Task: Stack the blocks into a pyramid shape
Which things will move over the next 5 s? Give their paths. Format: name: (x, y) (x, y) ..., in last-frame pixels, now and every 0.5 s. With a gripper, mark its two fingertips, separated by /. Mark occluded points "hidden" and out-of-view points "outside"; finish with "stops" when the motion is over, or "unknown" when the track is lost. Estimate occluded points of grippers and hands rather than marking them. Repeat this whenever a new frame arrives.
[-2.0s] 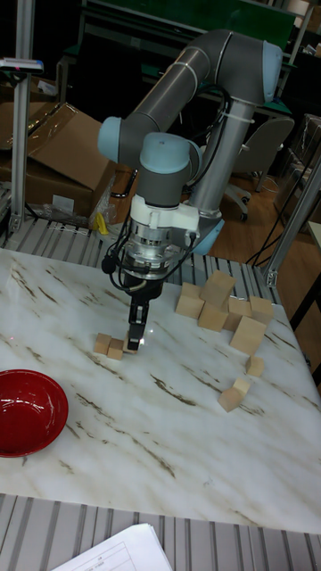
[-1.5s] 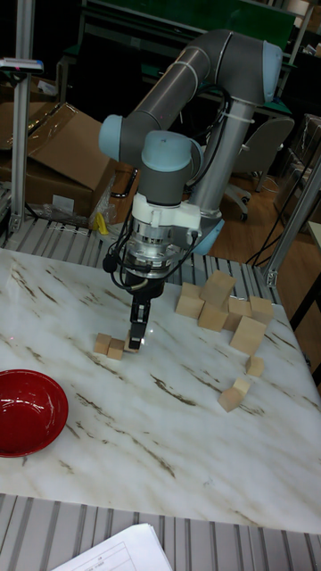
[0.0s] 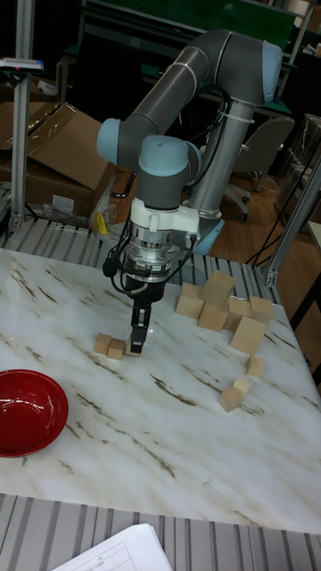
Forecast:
small wooden cube: (134, 346) (133, 348) (132, 350) (131, 352) (131, 354) (129, 354) (128, 353) (128, 354) (128, 354) (128, 352) (129, 350)
black two-finger gripper: (136, 352)/(137, 343) (134, 354)/(135, 345) (133, 356)/(134, 347) (132, 358)/(134, 349) (132, 360)/(133, 350) (130, 360)/(132, 350) (129, 359)/(131, 350) (130, 360)/(131, 350) (130, 360)/(131, 351) (130, 358)/(131, 349) (130, 356)/(131, 347)

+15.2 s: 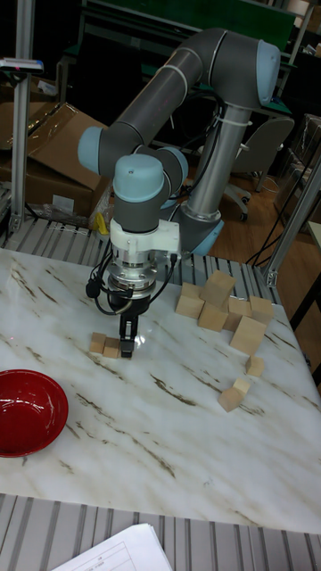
black two-finger gripper: (126, 356)/(128, 346) (126, 356)/(127, 346) (125, 357)/(127, 345) (125, 357)/(127, 343) (126, 357)/(128, 342) (126, 357)/(129, 342) (126, 360)/(128, 344) (127, 359)/(129, 343) (127, 359)/(130, 343) (128, 358)/(130, 342) (128, 356)/(130, 340)

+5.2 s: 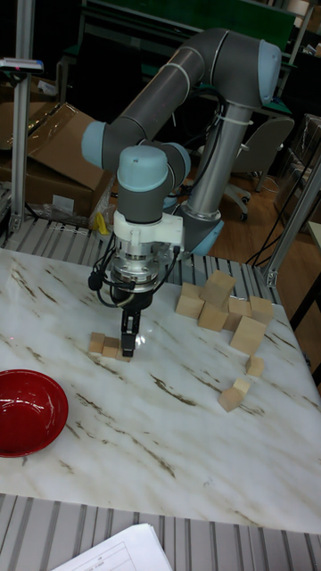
black two-finger gripper: (128, 355)/(130, 339) (129, 357)/(131, 341) (128, 358)/(130, 342) (125, 357)/(128, 341) (124, 358)/(127, 341) (126, 358)/(128, 342) (127, 359)/(129, 342) (127, 359)/(129, 343) (126, 360)/(129, 342) (126, 361)/(129, 341) (126, 353)/(129, 332)

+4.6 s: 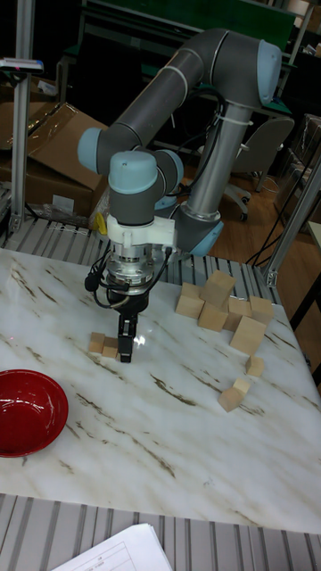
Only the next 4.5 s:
black two-finger gripper: (125, 361)/(129, 341) (126, 351)/(130, 330) (126, 342)/(130, 319) (141, 339)/(144, 316) (165, 341)/(167, 318) (188, 350)/(189, 326) (211, 367)/(211, 342) (217, 371)/(217, 347) (221, 373)/(222, 348) (227, 375)/(228, 350)

